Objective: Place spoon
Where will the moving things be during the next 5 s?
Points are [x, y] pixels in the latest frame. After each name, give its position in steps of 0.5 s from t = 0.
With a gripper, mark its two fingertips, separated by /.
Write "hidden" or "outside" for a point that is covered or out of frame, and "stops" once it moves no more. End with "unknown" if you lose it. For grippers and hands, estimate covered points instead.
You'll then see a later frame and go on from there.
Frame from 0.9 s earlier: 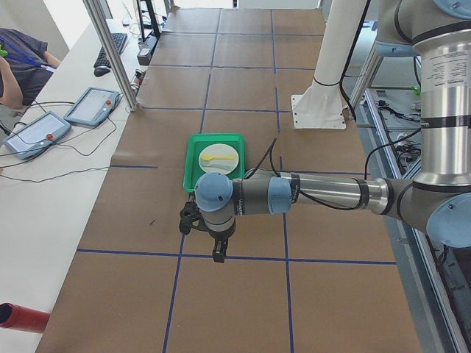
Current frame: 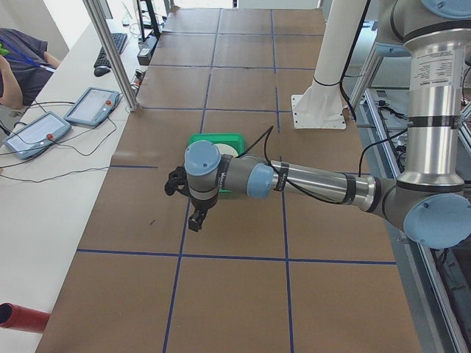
yellow plastic spoon: hidden [218, 157] [218, 157] [218, 157] [218, 157] [218, 157] [218, 157] [217, 156] [216, 156] [216, 155] [215, 147]
black robot gripper: [194, 232]/[197, 228] [190, 187]/[193, 185] [208, 160]/[209, 157] [215, 157]/[217, 155] [218, 158]/[220, 156] [220, 159]/[221, 156] [221, 160]/[222, 157] [221, 159]/[221, 156] [220, 158]/[221, 155] [219, 156]/[220, 154] [219, 148]/[220, 146]

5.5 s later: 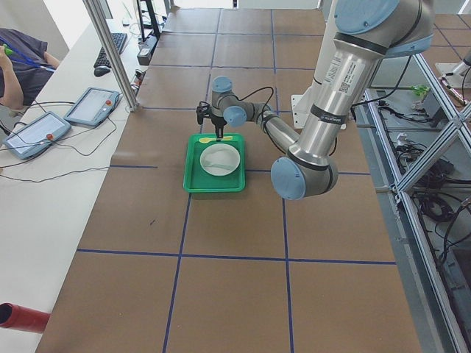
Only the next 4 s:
black robot gripper: [219, 140]/[219, 138] [217, 140]/[218, 138] [216, 140]/[217, 138] [210, 142]/[211, 140] [203, 166]/[204, 163] [208, 213]/[209, 210] [212, 260]/[213, 256] [214, 270]/[215, 265] [215, 267]/[216, 263]

